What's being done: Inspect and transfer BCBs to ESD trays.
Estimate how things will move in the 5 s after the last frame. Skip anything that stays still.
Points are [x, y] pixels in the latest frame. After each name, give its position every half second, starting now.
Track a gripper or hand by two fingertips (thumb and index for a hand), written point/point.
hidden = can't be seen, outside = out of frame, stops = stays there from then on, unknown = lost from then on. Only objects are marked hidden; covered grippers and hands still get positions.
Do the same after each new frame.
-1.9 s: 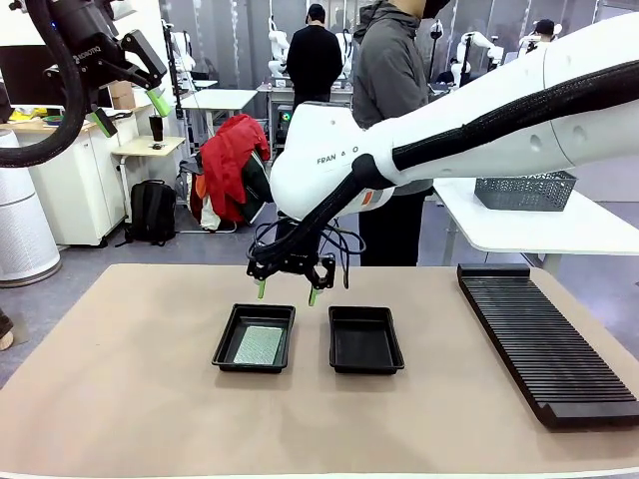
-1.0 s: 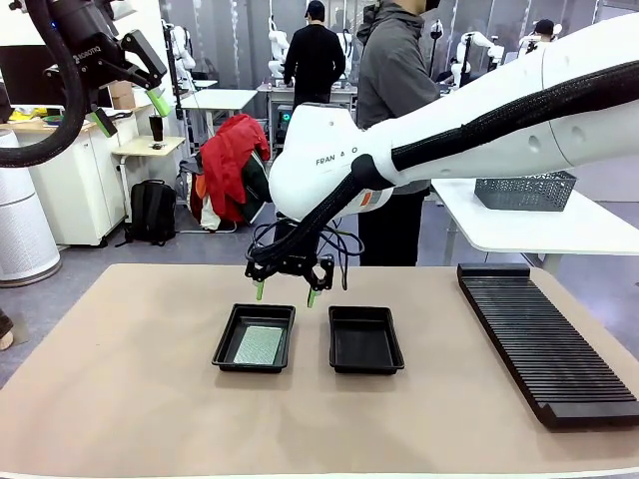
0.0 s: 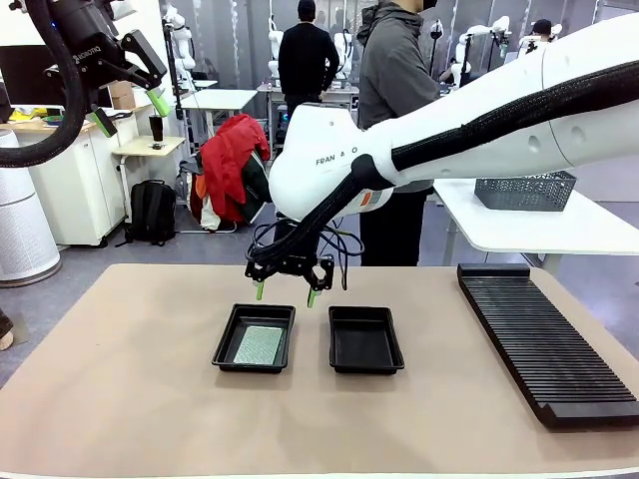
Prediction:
hand on the left: outside outside outside outside outside outside outside [459, 138]/[464, 148] [425, 154]/[424, 174] [370, 200]/[363, 215] [349, 227]/[344, 234]
hand on the right: outside outside outside outside outside outside outside [454, 116]/[463, 122] [429, 145]/[430, 154] outside [561, 237]/[566, 242]
robot's left gripper: [165, 115]/[115, 133] [182, 140]/[132, 156] [203, 202]/[154, 215] [228, 244]/[181, 254] [242, 269]/[197, 274] [246, 286]/[203, 289] [249, 302]/[207, 303] [256, 312]/[215, 313] [247, 326]/[207, 325] [243, 336]/[203, 335] [243, 336]/[203, 335]
robot's right gripper: [307, 303]/[261, 294] [317, 287]/[272, 272] [338, 282]/[296, 259] [353, 285]/[316, 256] [365, 283]/[334, 250] [371, 282]/[344, 248] stops

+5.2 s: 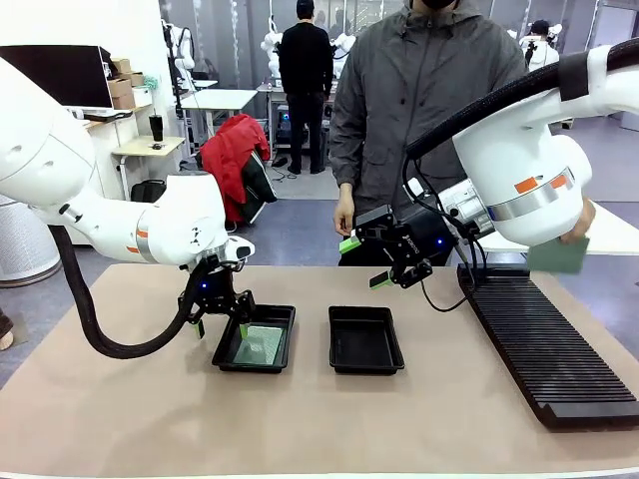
black plastic tray: [255, 338] [255, 338] [255, 338] [253, 338] [252, 339] [250, 339] [248, 335] [247, 332] [203, 326] [160, 321] [143, 324]
green circuit board: [259, 345] [259, 345] [259, 345] [258, 345] [257, 346] [255, 346] [253, 342] [251, 339] [208, 334] [166, 328] [150, 332]
green circuit board: [557, 253] [550, 318] [551, 331] stops
hand on the left: [349, 230]/[346, 236] [336, 225]/[337, 230] [332, 226]/[335, 232] [330, 230]/[331, 235] [327, 242]/[327, 247] [332, 248]/[331, 255] [372, 228]/[369, 237] [411, 208]/[407, 220] outside outside outside
hand on the right: [561, 237]/[566, 242] [552, 303]/[559, 307] [551, 318]/[559, 322] [559, 291]/[570, 305] [502, 241]/[510, 253] [442, 198]/[447, 207] outside outside outside outside outside
robot's left gripper: [243, 336]/[203, 335] [241, 337]/[209, 336] [237, 337]/[217, 336] [232, 335]/[224, 334] [229, 334]/[227, 334] [229, 334]/[228, 334] [229, 333]/[228, 333] [225, 325]/[224, 326] [194, 319]/[193, 319] [139, 318]/[138, 318] [106, 322]/[105, 322]

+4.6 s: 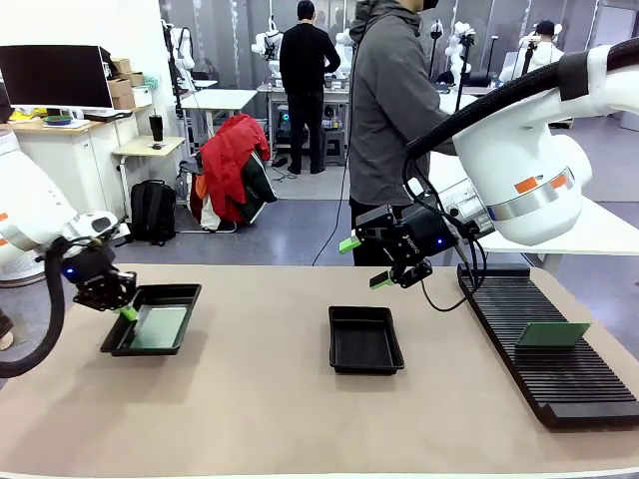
black plastic tray: [152, 319] [141, 325] [130, 331] [122, 336] stops
green circuit board: [158, 327] [147, 333] [137, 339] [129, 344] stops
robot's left gripper: [130, 317]/[128, 318] [104, 324]/[103, 324] [103, 331]/[102, 331] [103, 334]/[102, 334] [105, 333]/[99, 335] [103, 327]/[83, 331] [92, 316]/[54, 318] [87, 300]/[39, 299] stops

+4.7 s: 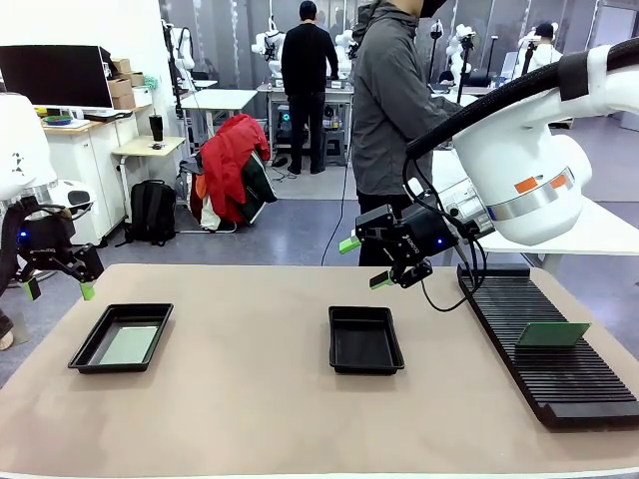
robot's right gripper: [369, 283]/[341, 249] [369, 283]/[341, 249] [369, 283]/[341, 249] [373, 283]/[344, 250] [453, 275]/[422, 255] [579, 236]/[566, 235] outside outside outside outside outside

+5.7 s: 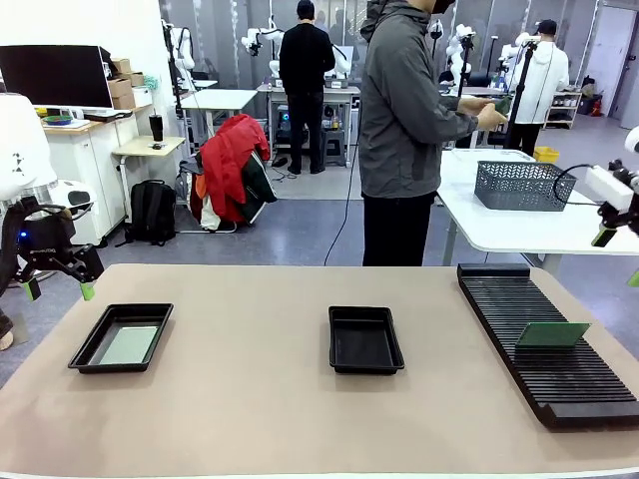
hand on the left: [493, 105]/[505, 118] [481, 109]/[494, 122] [411, 219]/[407, 226] [407, 221]/[403, 227] [402, 223]/[398, 229] [398, 226]/[394, 232] [395, 228]/[391, 234] [405, 239]/[401, 245] [417, 249]/[413, 255] [418, 247]/[414, 253] [418, 239]/[414, 244]
hand on the right: [493, 100]/[497, 106] [494, 98]/[497, 104] [486, 162]/[495, 163] outside outside outside outside outside outside outside outside
robot's right gripper: [598, 248]/[632, 284] [577, 270]/[604, 306] [565, 290]/[590, 325] [549, 306]/[572, 340] [542, 311]/[563, 345] [541, 310]/[562, 345] [545, 314]/[563, 344] [549, 322]/[562, 344] [552, 327]/[560, 341] [555, 334]/[558, 339] [556, 333]/[557, 334]

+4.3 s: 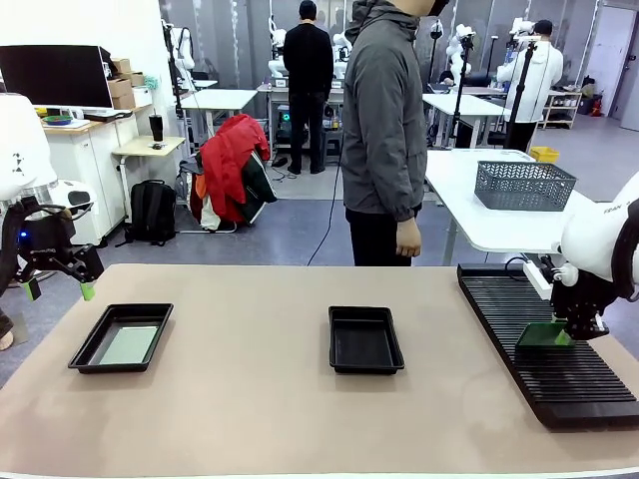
green circuit board: [552, 334] [553, 329] [554, 324] [563, 307] [586, 271] [608, 236] [608, 236] [605, 235] [576, 235] [506, 244] [450, 262]
hand on the left: [418, 250]/[414, 256] [418, 242]/[414, 248] [418, 234]/[414, 239] [418, 228]/[414, 233] stops
robot's right gripper: [554, 332]/[559, 341] [556, 335]/[557, 336] [557, 331]/[558, 332] [577, 299]/[577, 300] [611, 250]/[611, 251] [620, 234]/[620, 235] [620, 234]/[621, 235] [620, 234]/[621, 235] [578, 233]/[579, 233] [509, 243]/[509, 243] [448, 263]/[447, 263]

